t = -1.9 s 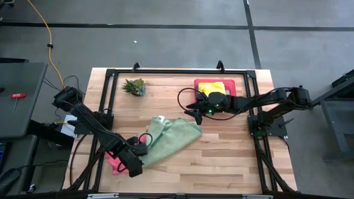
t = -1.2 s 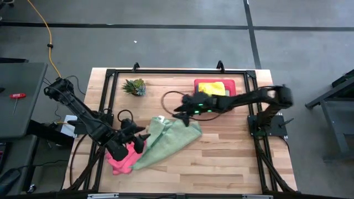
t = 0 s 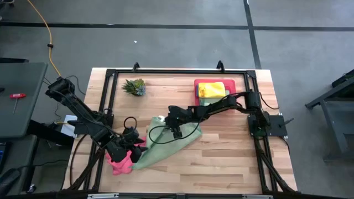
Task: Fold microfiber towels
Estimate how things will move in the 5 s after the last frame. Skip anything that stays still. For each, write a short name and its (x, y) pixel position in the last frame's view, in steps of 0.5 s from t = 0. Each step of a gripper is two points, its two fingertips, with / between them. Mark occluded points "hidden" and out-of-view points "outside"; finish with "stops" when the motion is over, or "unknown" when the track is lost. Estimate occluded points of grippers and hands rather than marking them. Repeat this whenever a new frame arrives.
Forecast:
light green microfiber towel: (167, 139) (167, 139) (168, 133) (177, 124) (182, 128) (182, 136) (182, 136) (182, 136) (182, 133) (183, 129) (182, 120)
robot's left gripper: (145, 142)/(148, 148) (144, 142)/(147, 148) (142, 142)/(145, 148) (142, 116)/(146, 123) (159, 98)/(161, 106) (175, 121)/(175, 129) (187, 117)/(188, 125) (186, 120)/(186, 124) (185, 121)/(185, 126) (187, 120)/(187, 122) (179, 95)/(179, 95)
robot's right gripper: (166, 129)/(165, 122) (161, 129)/(160, 123) (158, 113)/(158, 113) (180, 92)/(180, 92) (190, 128)/(190, 128) (200, 146)/(200, 146) (198, 144)/(198, 144) (197, 144)/(197, 144) (196, 144)/(196, 144) (195, 145)/(195, 145) (204, 125)/(204, 125)

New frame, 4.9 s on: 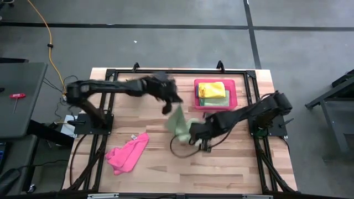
light green microfiber towel: (183, 125) (180, 97) (169, 93) (166, 107) (176, 128) (178, 144) (181, 146) (179, 141) stops
robot's left gripper: (183, 104)/(183, 104) (151, 74)/(151, 74) (132, 77)/(132, 77) (129, 98)/(129, 98) (138, 135)/(138, 135) (143, 168)/(143, 168) (143, 159)/(143, 159) (146, 133)/(146, 133) (150, 124)/(150, 124) (150, 121)/(150, 122) (149, 117)/(150, 120)
robot's right gripper: (201, 135)/(201, 135) (215, 91)/(215, 91) (211, 79)/(211, 79) (204, 105)/(204, 105) (210, 139)/(210, 139) (217, 175)/(217, 175) (216, 166)/(216, 166) (211, 137)/(211, 137) (211, 132)/(211, 132) (210, 130)/(210, 130) (209, 127)/(209, 126)

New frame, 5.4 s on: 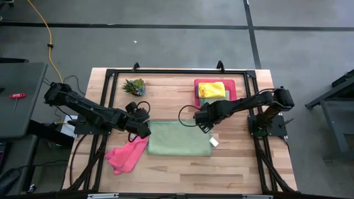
robot's left gripper: (146, 114)/(149, 120) (148, 118)/(152, 123) (145, 118)/(150, 120) (145, 118)/(150, 121) (145, 118)/(150, 120) (144, 117)/(149, 120) (146, 116)/(150, 120) (144, 119)/(149, 121) (149, 121)/(154, 122) (152, 121)/(152, 121) (151, 116)/(152, 116)
robot's right gripper: (210, 122)/(216, 117) (216, 131)/(222, 127) (211, 125)/(217, 124) (206, 126)/(212, 126) (207, 126)/(209, 125) (207, 124)/(207, 124) (209, 120)/(209, 120) stops

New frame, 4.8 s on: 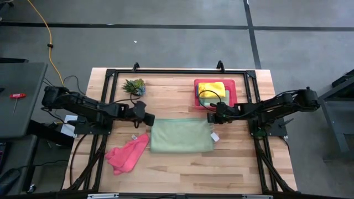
robot's left gripper: (152, 118)/(152, 118) (150, 115)/(150, 115) (149, 115)/(150, 115) (147, 111)/(151, 114) (151, 131)/(152, 137) (153, 147)/(152, 154) (153, 146)/(152, 153) (152, 148)/(152, 150) (152, 150)/(152, 150) (147, 157)/(147, 157) (148, 147)/(148, 147)
robot's right gripper: (209, 121)/(209, 121) (209, 118)/(209, 118) (210, 118)/(210, 118) (207, 115)/(212, 115) (206, 127)/(208, 125) (207, 147)/(209, 139) (207, 149)/(208, 141) (210, 156)/(209, 148) (210, 155)/(210, 150) (210, 159)/(210, 158) (208, 150)/(208, 150)

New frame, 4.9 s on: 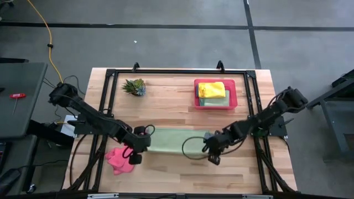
light green microfiber towel: (178, 142) (179, 139) (179, 138) (180, 138) (180, 138) (180, 138) (180, 138) (180, 138) (180, 138) (181, 138) (186, 136)
robot's left gripper: (146, 151)/(146, 151) (151, 134)/(151, 134) (152, 129)/(152, 129) (152, 128)/(152, 130) (146, 123)/(148, 128) (153, 133)/(153, 141) (153, 141)/(152, 148) (154, 139)/(153, 147) (153, 140)/(152, 147) (153, 141)/(152, 147) (159, 140)/(159, 140)
robot's right gripper: (209, 154)/(209, 154) (207, 139)/(207, 139) (209, 134)/(209, 134) (209, 133)/(209, 133) (206, 132)/(210, 127) (205, 142)/(208, 134) (205, 149)/(206, 140) (206, 150)/(206, 141) (208, 150)/(208, 144) (208, 146)/(208, 145) (214, 143)/(214, 143)

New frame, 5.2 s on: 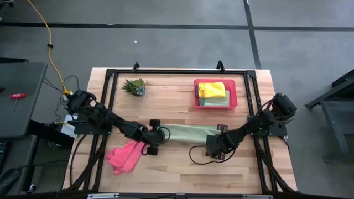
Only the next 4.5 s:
robot's left gripper: (162, 138)/(162, 138) (163, 143)/(163, 143) (159, 139)/(158, 143) (155, 135)/(155, 140) (159, 136)/(159, 136) stops
robot's right gripper: (218, 142)/(218, 142) (220, 142)/(220, 142) (221, 142)/(221, 142) (220, 142)/(220, 142) (220, 142)/(220, 142) (220, 143)/(220, 141) (224, 139)/(228, 133) (224, 137)/(229, 137) (221, 135)/(227, 135) (218, 136)/(224, 137)

